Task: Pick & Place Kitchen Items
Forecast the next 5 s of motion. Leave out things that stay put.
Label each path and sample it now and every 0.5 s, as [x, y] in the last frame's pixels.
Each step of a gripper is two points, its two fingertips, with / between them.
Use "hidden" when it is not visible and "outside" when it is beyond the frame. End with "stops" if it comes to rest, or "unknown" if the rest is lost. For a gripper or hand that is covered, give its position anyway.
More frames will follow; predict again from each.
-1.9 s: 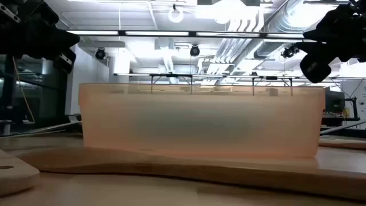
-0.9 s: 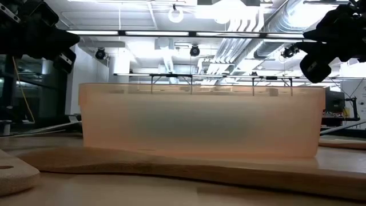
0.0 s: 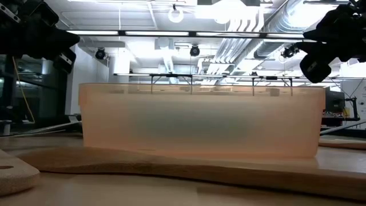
robot's right gripper: [301, 54]/[295, 61] [301, 54]/[295, 61] [301, 54]/[295, 61] [287, 56]/[284, 63] [285, 67]/[285, 75] [289, 85]/[294, 90] [289, 109]/[296, 112] [298, 126]/[306, 127] [294, 136]/[313, 137] [293, 144]/[310, 145] [301, 149]/[311, 149]

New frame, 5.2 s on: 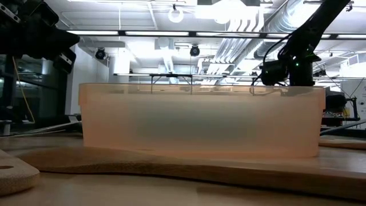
slim gray silicone spatula: hidden hidden hidden hidden hidden [262, 57] [252, 46] [227, 53] hidden hidden hidden
robot's right gripper: [305, 150]/[313, 150] [310, 150]/[313, 150] [308, 144]/[311, 144] [290, 124]/[292, 125] [264, 95]/[265, 96] [249, 65]/[249, 67] [233, 48]/[233, 50] [206, 64]/[206, 66] [203, 97]/[204, 99] [186, 112]/[187, 114] [186, 117]/[187, 118]

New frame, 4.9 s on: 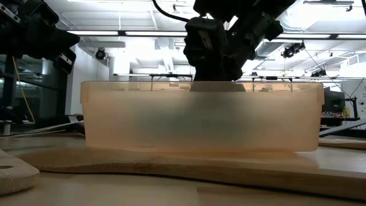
robot's right gripper: [185, 117]/[186, 118] [186, 117]/[189, 120] [193, 79]/[195, 84] [307, 67]/[301, 72] outside outside outside outside outside outside outside

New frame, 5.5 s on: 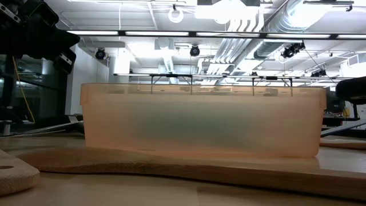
long gray silicone utensil: hidden hidden hidden hidden hidden hidden hidden hidden [240, 21] [210, 53] [208, 80]
robot's right gripper: outside outside outside outside outside outside outside outside [221, 23]/[221, 26] [210, 66]/[211, 68] [206, 99]/[207, 101]

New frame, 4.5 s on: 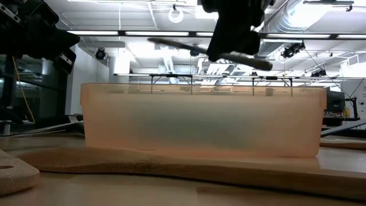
long gray silicone utensil: [210, 53] [208, 80] hidden hidden hidden hidden hidden hidden hidden hidden hidden
robot's right gripper: [210, 66]/[211, 68] [206, 99]/[207, 101] [214, 135]/[215, 135] [212, 148]/[213, 149] [213, 149]/[215, 149] [210, 145]/[212, 146] [198, 99]/[205, 106] [237, 78]/[247, 88] [280, 98]/[287, 104] [290, 120]/[295, 120] [294, 134]/[297, 131]

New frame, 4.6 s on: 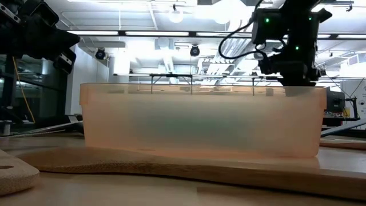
wide-blade gray spatula: [335, 129] [335, 129] [335, 129] [332, 130] [330, 129] [323, 114] [288, 82] [233, 41] [229, 9] [239, 7] [228, 14]
robot's right gripper: [291, 123]/[295, 121] [295, 137]/[297, 133] [290, 146]/[291, 142] [288, 146]/[289, 144] [288, 145]/[289, 144] [284, 126]/[285, 125] [252, 83]/[252, 85] [220, 31]/[220, 34] outside outside outside

